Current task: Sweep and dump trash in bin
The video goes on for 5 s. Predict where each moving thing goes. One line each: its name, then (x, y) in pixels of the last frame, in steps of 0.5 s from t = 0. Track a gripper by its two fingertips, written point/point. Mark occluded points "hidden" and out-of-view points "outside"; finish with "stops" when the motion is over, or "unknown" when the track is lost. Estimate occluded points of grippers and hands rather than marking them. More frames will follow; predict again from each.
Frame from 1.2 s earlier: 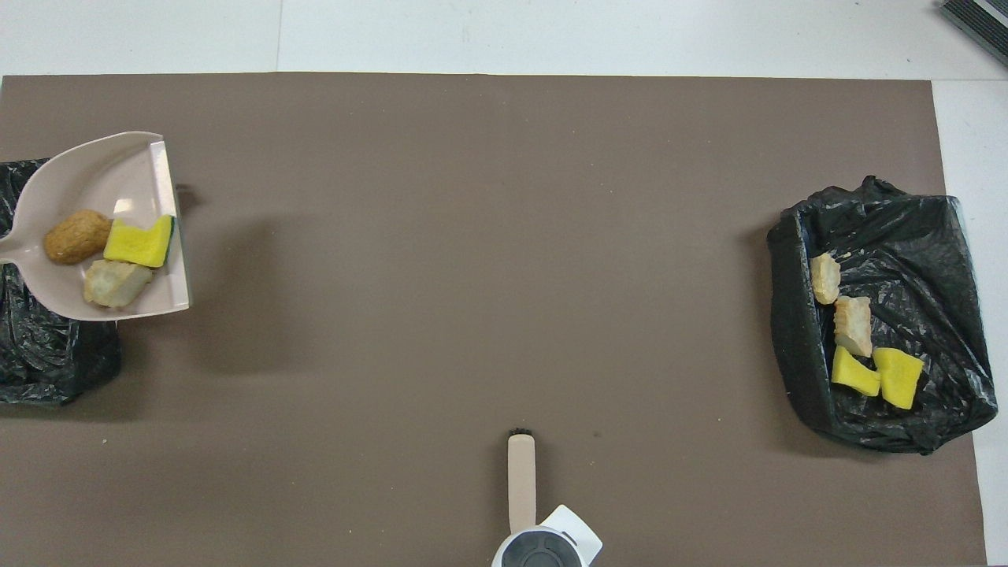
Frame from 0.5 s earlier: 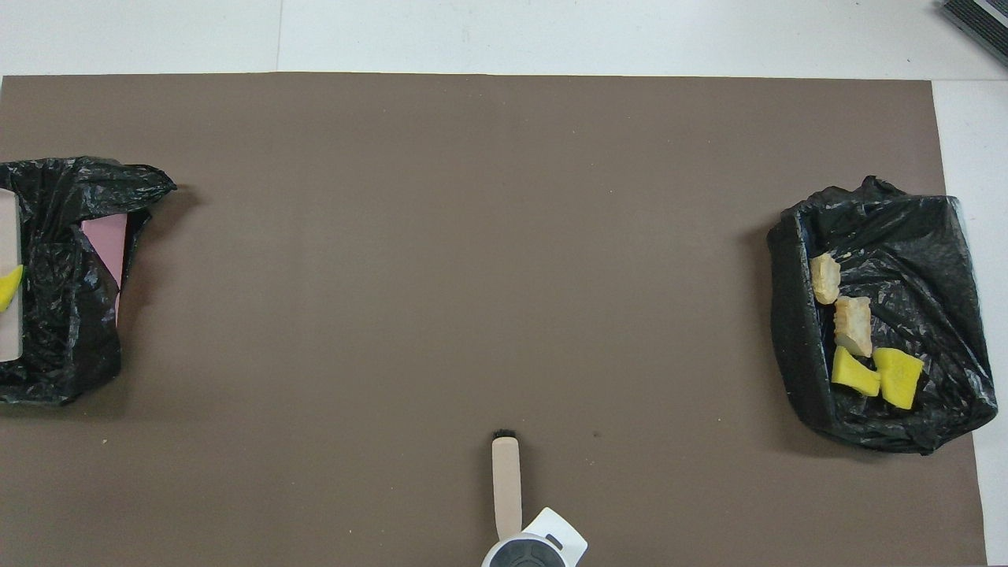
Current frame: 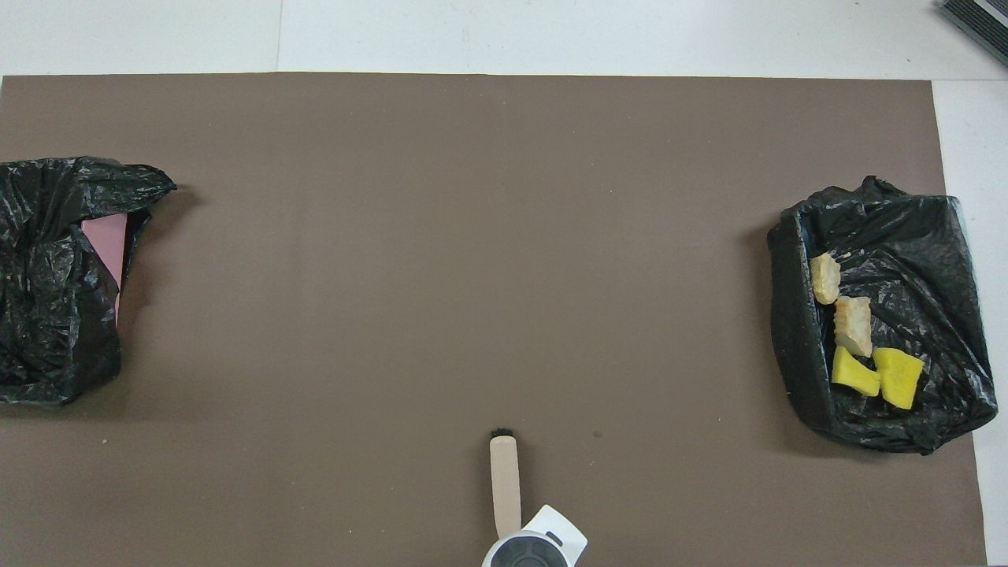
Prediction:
beige dustpan: hidden hidden hidden (20, 256) (92, 234) (183, 224) (322, 232) (420, 243) (491, 258) stops
robot's left gripper: outside outside outside outside (55, 304)/(34, 289) (208, 310)/(184, 304) (357, 318)/(334, 316) (474, 320)/(454, 320) (500, 306)/(459, 308) (421, 237)/(361, 249) (310, 219)/(245, 224)
robot's right gripper: (527, 565)/(494, 565) (551, 512)/(511, 508) (677, 434)/(610, 423) (825, 343)/(741, 334) (906, 281)/(813, 268) (919, 284)/(829, 266) (924, 292)/(837, 271) (923, 299)/(836, 278) (924, 295)/(836, 280) (921, 284)/(834, 276) (922, 284)/(834, 279)

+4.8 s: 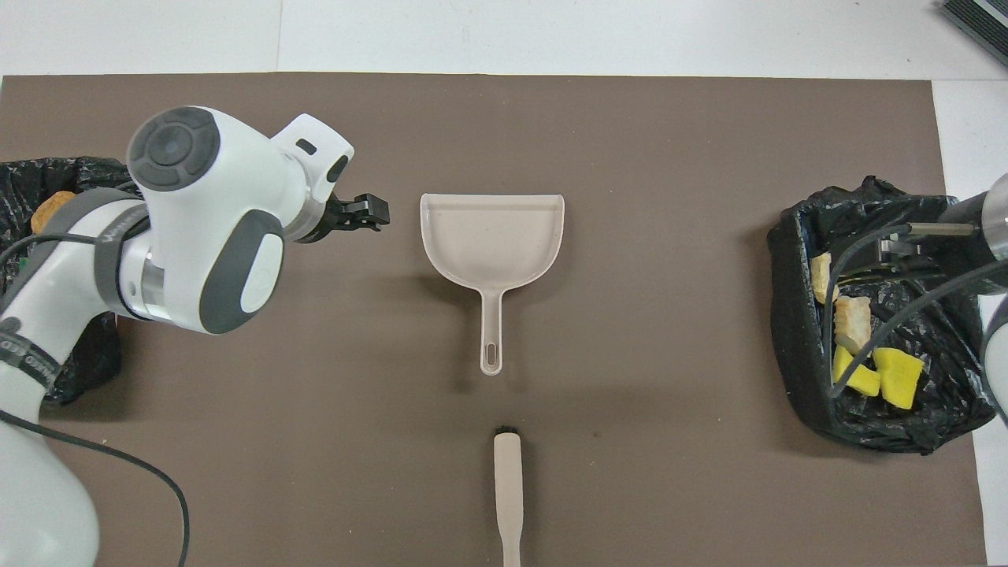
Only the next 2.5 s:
robot's left gripper: (365, 221)/(303, 230) (228, 226)/(157, 225) (153, 252)/(71, 248) (121, 275)/(33, 267) (106, 289)/(16, 279) (105, 289)/(15, 279)

